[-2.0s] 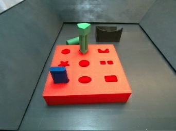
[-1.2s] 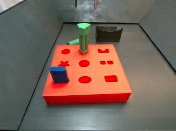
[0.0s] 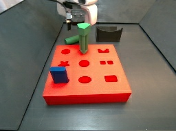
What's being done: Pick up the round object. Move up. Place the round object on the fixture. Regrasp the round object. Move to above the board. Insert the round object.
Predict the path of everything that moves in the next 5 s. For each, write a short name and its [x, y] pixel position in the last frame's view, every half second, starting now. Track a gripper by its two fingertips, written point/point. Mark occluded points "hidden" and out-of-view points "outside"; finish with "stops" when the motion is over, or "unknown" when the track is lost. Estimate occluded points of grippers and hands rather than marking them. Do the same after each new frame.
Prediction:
green cylinder: [75, 39] [74, 39] [72, 38] [71, 37] [70, 36] [70, 31] [69, 20] [68, 8] [70, 3] [78, 8] [87, 13]
gripper: [83, 36]/[71, 31] [78, 42]/[67, 35] [76, 41]/[70, 37] [74, 40]/[70, 38] [74, 40]/[69, 37] [73, 34]/[69, 31] [73, 25]/[68, 23] [72, 12]/[67, 10] [73, 7]/[66, 5] [83, 12]/[75, 11] [92, 16]/[83, 16]

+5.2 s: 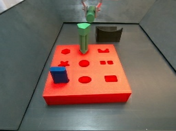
green cylinder: [91, 14] [102, 2] [109, 0] [112, 2] [111, 12] [109, 26] [109, 30] stops
gripper: [96, 17]/[87, 17] [107, 6]/[98, 6] [113, 3]/[105, 4] [117, 4]/[108, 4] [114, 18]/[106, 18] [113, 31]/[106, 30] [119, 29]/[102, 28] [122, 16]/[104, 16] [125, 6]/[106, 4] [127, 1]/outside [125, 1]/outside

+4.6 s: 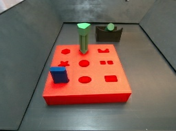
green cylinder: [109, 30] [109, 30] [109, 30] [109, 30] [109, 30] [109, 30] [109, 30] [109, 28] [110, 20] [112, 11] [113, 0]
gripper: [126, 1]/outside [125, 1]/outside outside outside outside [120, 5]/[102, 3] [117, 17]/[100, 17] [116, 28]/[100, 27] [112, 27]/[105, 27] [115, 12]/[108, 13] outside

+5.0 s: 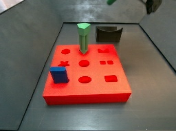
green cylinder: [113, 0] hidden hidden hidden hidden hidden [85, 0] [88, 11] [84, 31] [84, 42] [84, 50]
gripper: outside outside outside outside outside outside outside [98, 1]/[82, 0] [93, 29]/[80, 28] [87, 43]/[75, 43] [91, 48]/[79, 48]

